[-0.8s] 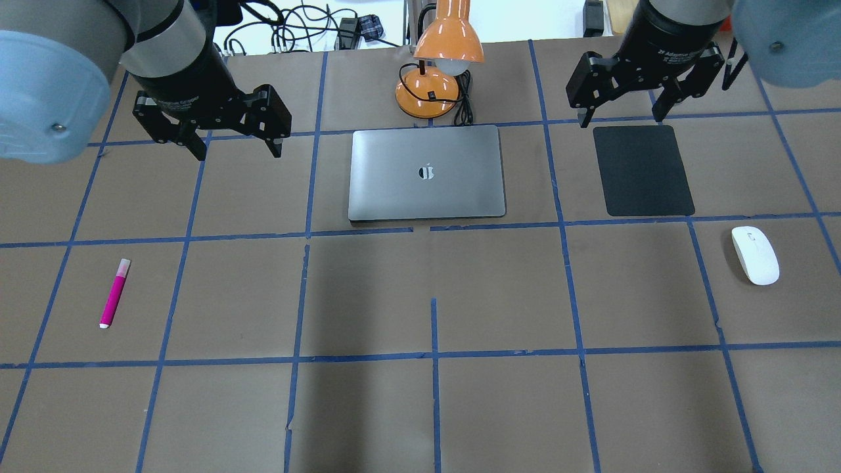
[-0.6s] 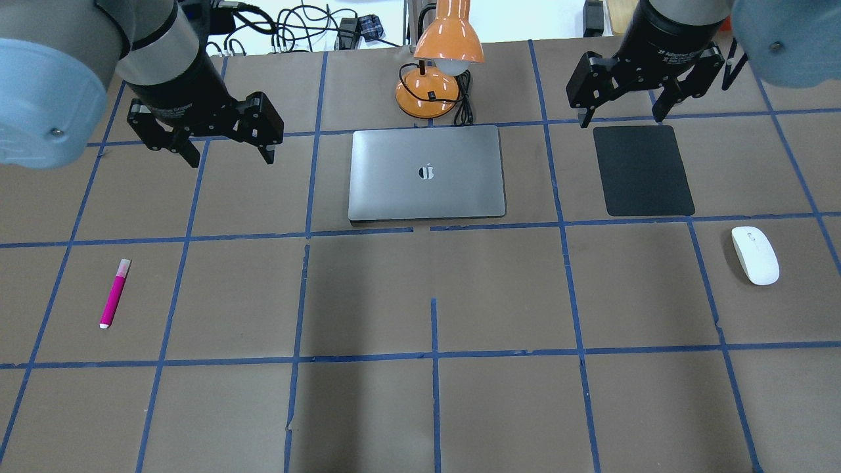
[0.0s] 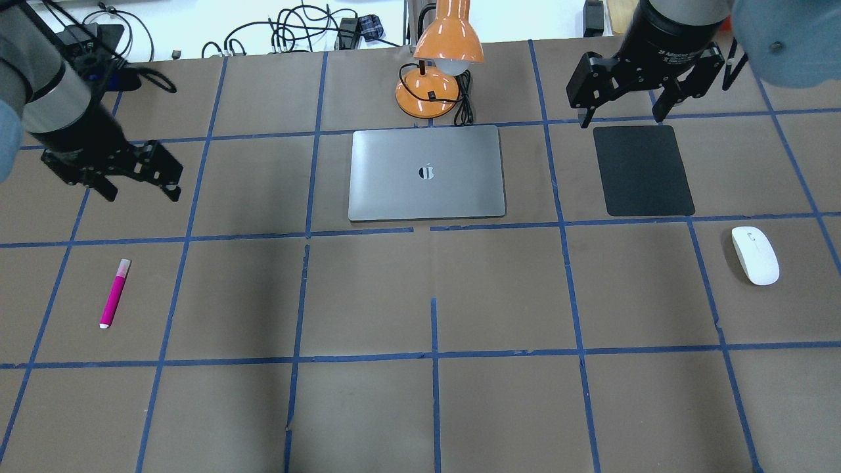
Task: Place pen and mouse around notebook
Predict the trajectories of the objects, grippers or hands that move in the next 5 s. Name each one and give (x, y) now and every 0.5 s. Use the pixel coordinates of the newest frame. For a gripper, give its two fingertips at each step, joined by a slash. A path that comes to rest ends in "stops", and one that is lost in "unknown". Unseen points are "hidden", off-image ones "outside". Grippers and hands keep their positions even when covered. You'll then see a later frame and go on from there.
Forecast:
pink marker pen: (114, 293) (114, 293) (114, 293) (129, 283) (159, 263) (231, 246) (336, 250) (415, 261) (425, 279) stops
white computer mouse: (756, 255) (756, 255) (756, 255) (756, 255) (756, 255) (750, 247) (729, 213) (691, 179) (642, 163) (635, 170) (633, 172)
robot's left gripper: (118, 197)/(177, 197) (81, 258)/(127, 266) (93, 288)/(129, 294) (114, 294)/(121, 295) (130, 277)/(138, 276) (235, 243)/(243, 238) (350, 234)/(355, 227) (419, 264)/(421, 257) (427, 285)/(430, 276) (406, 278)/(425, 243) (318, 239)/(368, 215)
robot's right gripper: (584, 123)/(652, 118) (639, 136)/(701, 132) (734, 199)/(784, 192) (736, 236)/(782, 228) (741, 256)/(787, 249) (736, 255)/(779, 250) (736, 234)/(767, 231) (664, 170)/(695, 167) (622, 164)/(651, 162) (617, 175)/(646, 173) (615, 155)/(660, 153)

